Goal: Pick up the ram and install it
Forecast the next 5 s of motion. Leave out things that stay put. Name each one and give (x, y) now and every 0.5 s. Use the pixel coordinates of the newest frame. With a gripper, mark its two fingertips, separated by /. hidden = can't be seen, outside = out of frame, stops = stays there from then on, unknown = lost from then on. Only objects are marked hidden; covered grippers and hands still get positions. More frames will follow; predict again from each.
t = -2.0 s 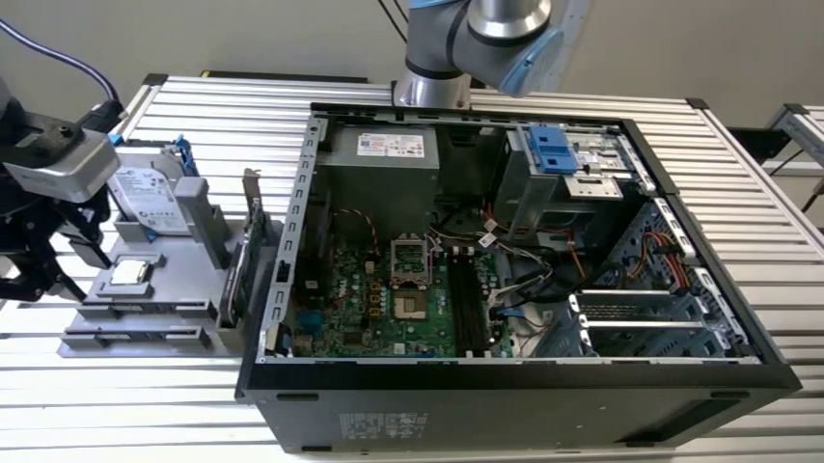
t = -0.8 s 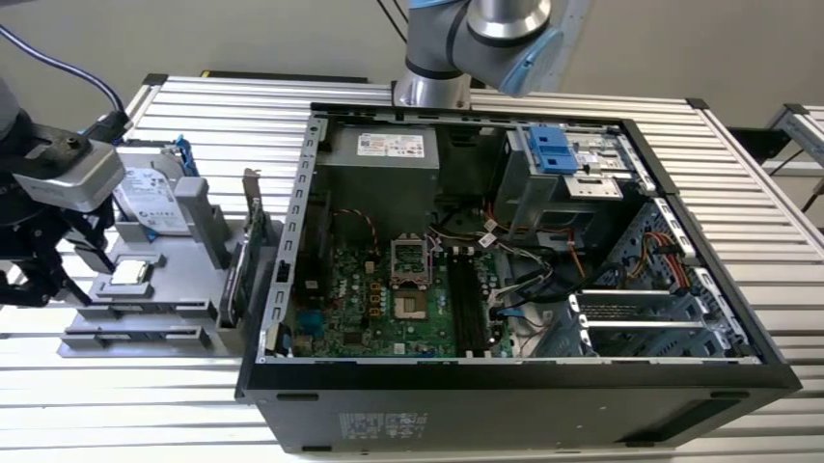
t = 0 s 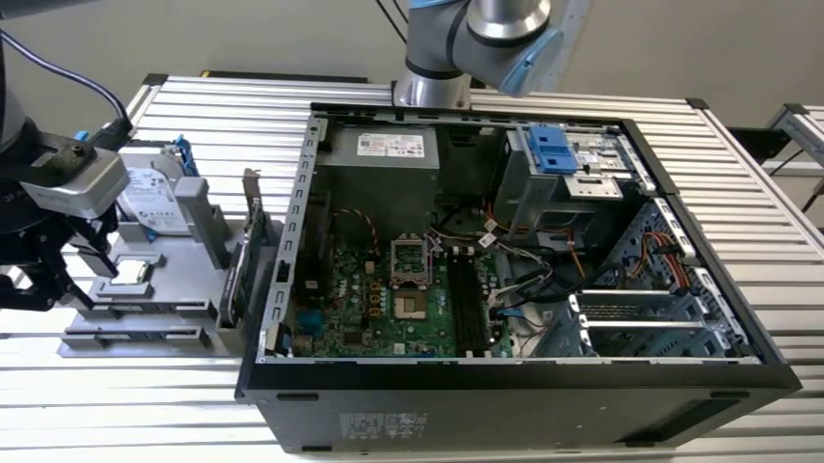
gripper: (56, 326)/(116, 248) (58, 328)/(118, 250) (60, 329)/(119, 252) (62, 331)/(121, 254) (64, 332)/(122, 255) (65, 334)/(123, 257) (66, 335)/(124, 258) stops

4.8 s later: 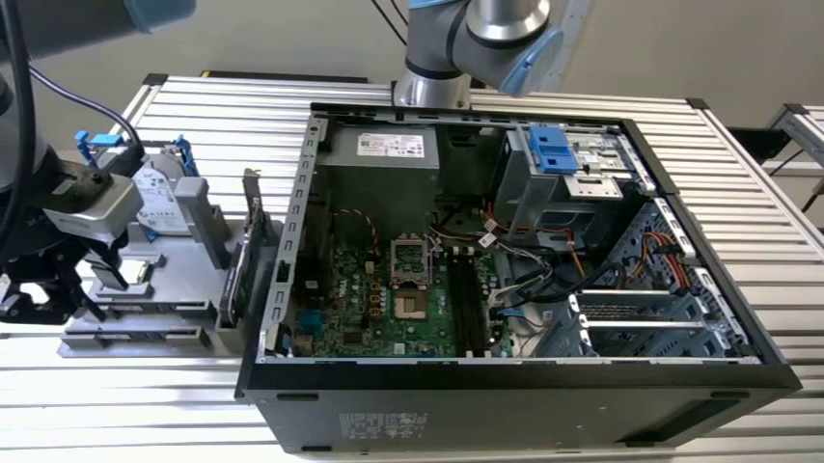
gripper: (70, 338)/(126, 262) (72, 339)/(128, 263) (73, 341)/(129, 265) (75, 342)/(130, 267) (78, 345)/(132, 269) (82, 348)/(134, 273) (85, 350)/(135, 275) (88, 352)/(134, 276) (90, 353)/(133, 277) (91, 353)/(133, 278) (96, 357)/(136, 282)

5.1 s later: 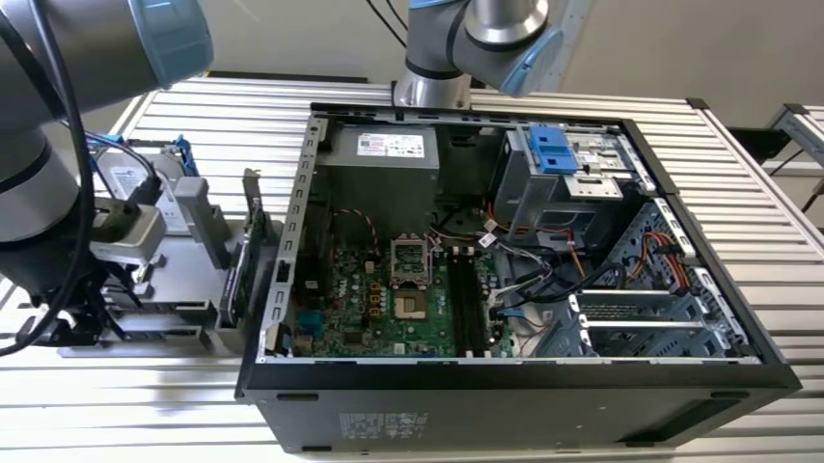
gripper: (97, 358)/(137, 283) (103, 361)/(141, 287) (109, 365)/(146, 291) (114, 363)/(148, 290) (114, 364)/(148, 291) (116, 365)/(147, 292) (117, 366)/(148, 293) (118, 366)/(148, 294) (139, 333)/(139, 333) stops

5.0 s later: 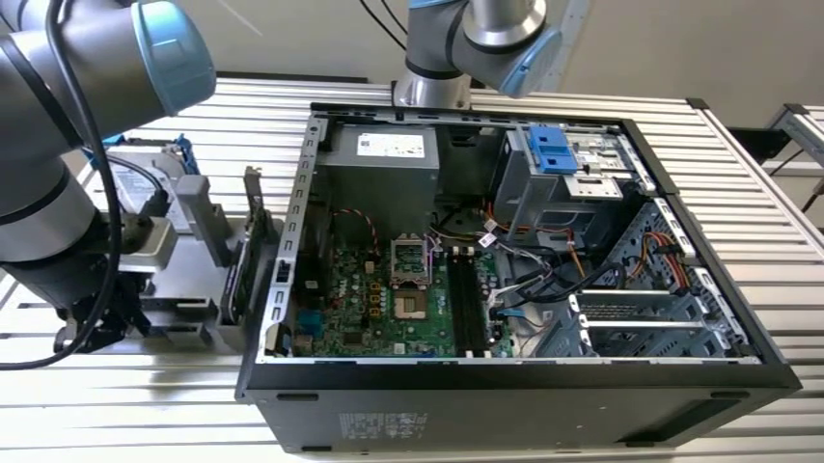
RAM stick: (136, 332) (136, 332) (134, 330) (131, 327) (129, 324) (126, 322) (125, 320) stops
gripper: (139, 333)/(139, 333) (139, 332)/(139, 332) (138, 331)/(138, 331) (135, 327)/(135, 327) (133, 325)/(133, 325) (129, 321)/(129, 321) stops

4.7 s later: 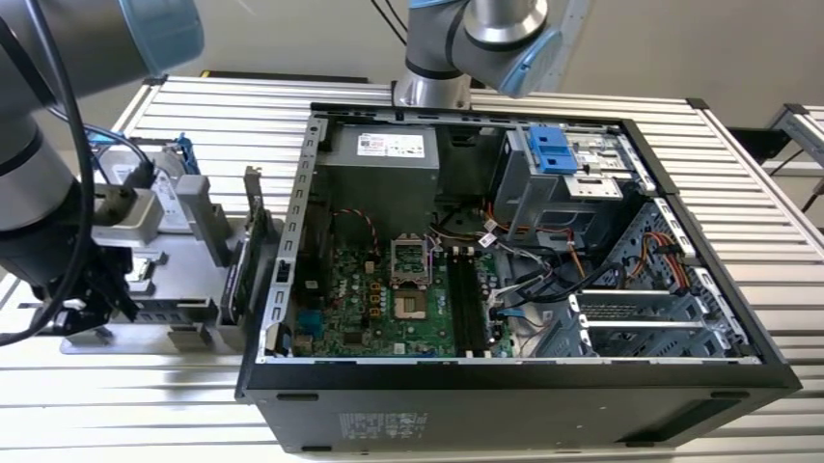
RAM stick: (122, 316) (122, 316) (120, 314) (118, 312) (117, 311) (116, 310) (114, 308) (113, 308) stops
gripper: (126, 318)/(126, 318) (125, 316)/(125, 316) (123, 315)/(123, 315) (122, 313)/(122, 313) (121, 312)/(121, 312) (120, 311)/(120, 311) (118, 309)/(118, 309) (117, 308)/(117, 308) stops

